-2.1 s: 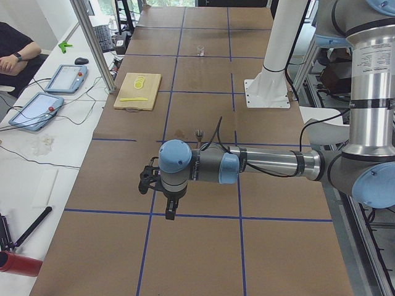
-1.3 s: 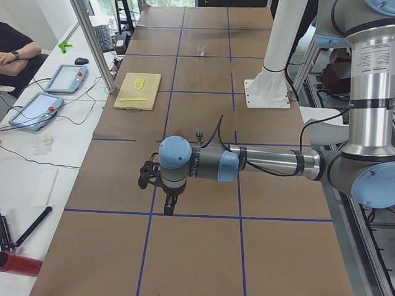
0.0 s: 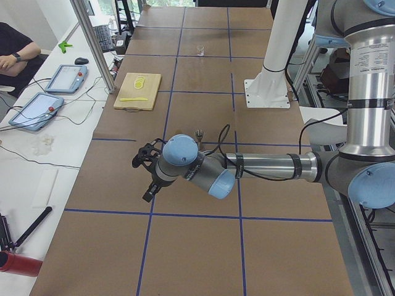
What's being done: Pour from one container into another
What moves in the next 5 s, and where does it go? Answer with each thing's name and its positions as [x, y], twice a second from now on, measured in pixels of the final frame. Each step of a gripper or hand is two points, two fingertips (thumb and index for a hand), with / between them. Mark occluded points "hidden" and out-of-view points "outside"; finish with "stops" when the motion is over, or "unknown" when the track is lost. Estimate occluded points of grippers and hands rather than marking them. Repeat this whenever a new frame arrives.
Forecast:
hand on the left: [6, 61]/[7, 68] [6, 61]/[8, 68] [7, 62]/[9, 68] [8, 61]/[11, 68] [9, 62]/[13, 69] [9, 62]/[14, 70] [10, 62]/[15, 69] [11, 62]/[16, 69] [11, 62]/[15, 69] stops
robot's left gripper: [149, 196]/[163, 178] [144, 185]/[160, 168] [145, 167]/[161, 153] [157, 155]/[170, 140] [168, 144]/[179, 129] [175, 138]/[184, 124] [183, 136]/[190, 122] [190, 138]/[195, 124] [194, 140]/[199, 127] [195, 143]/[200, 130] [196, 145]/[200, 133]

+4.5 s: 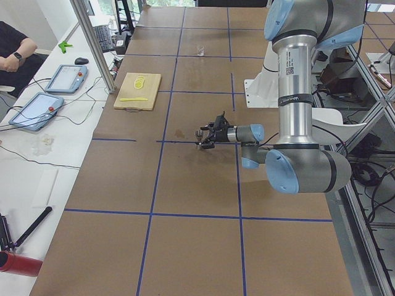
hand on the left: [9, 62]/[13, 70] [9, 61]/[13, 68] [10, 60]/[12, 67] [10, 59]/[13, 66] [9, 58]/[13, 66] [9, 58]/[13, 66] [7, 58]/[9, 66] [4, 57]/[5, 65] [3, 57]/[3, 65] outside outside
hand on the right: [6, 60]/[4, 68] [5, 59]/[4, 67] [5, 58]/[4, 67] [5, 57]/[4, 66] [5, 57]/[5, 66] [4, 56]/[6, 66] [2, 55]/[4, 65] [1, 55]/[1, 64] [0, 54]/[0, 64] outside outside

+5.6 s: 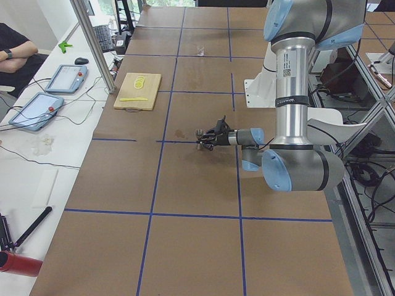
steel jigger: [199, 139] [199, 136] [199, 134] [199, 128] [199, 121] [198, 111] [196, 98] [194, 81] [194, 73] [195, 68] [196, 64]
robot's left gripper: [197, 142]/[198, 137] [197, 140]/[198, 137] [197, 138]/[198, 135] [199, 132]/[200, 129] [198, 124]/[201, 122] [195, 116]/[198, 114] [193, 103]/[196, 102] [193, 83]/[197, 82] [193, 75]/[196, 74] [193, 71]/[196, 71] [193, 69]/[196, 69]

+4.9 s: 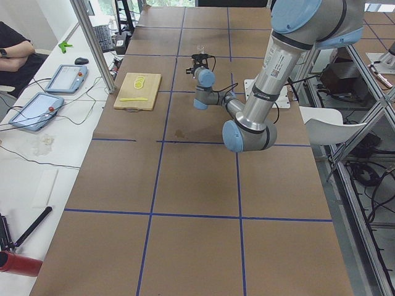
robot's right gripper: [190, 0]/outside [186, 14]/[187, 10] [187, 30]/[190, 25] [190, 39]/[193, 33] [194, 45]/[196, 38] [195, 48]/[198, 41] [197, 51]/[200, 44] [198, 52]/[200, 45] stops

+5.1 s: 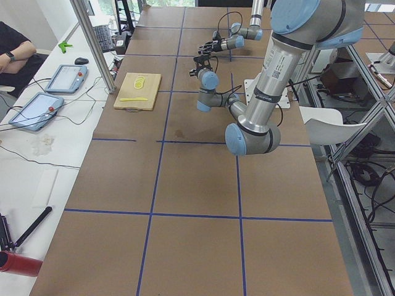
small clear glass cup: [201, 51] [200, 49] [200, 47] [199, 45] [197, 44] [196, 44] [194, 43] [193, 43] [194, 44] [196, 45] [199, 47]
robot's right gripper: [198, 52]/[199, 48] [197, 51]/[198, 47] [197, 50]/[197, 45] [196, 47]/[195, 43] [195, 47]/[194, 43] [195, 45]/[193, 40] [191, 46]/[190, 40] [190, 45]/[189, 39] [189, 46]/[189, 39] [194, 49]/[192, 41] [198, 52]/[197, 44]

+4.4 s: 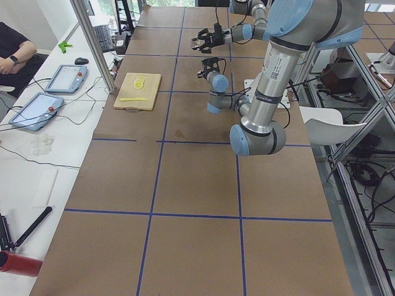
small clear glass cup: [195, 44] [198, 46] [202, 48] stops
robot's right gripper: [192, 47]/[191, 40] [198, 51]/[196, 43] stops

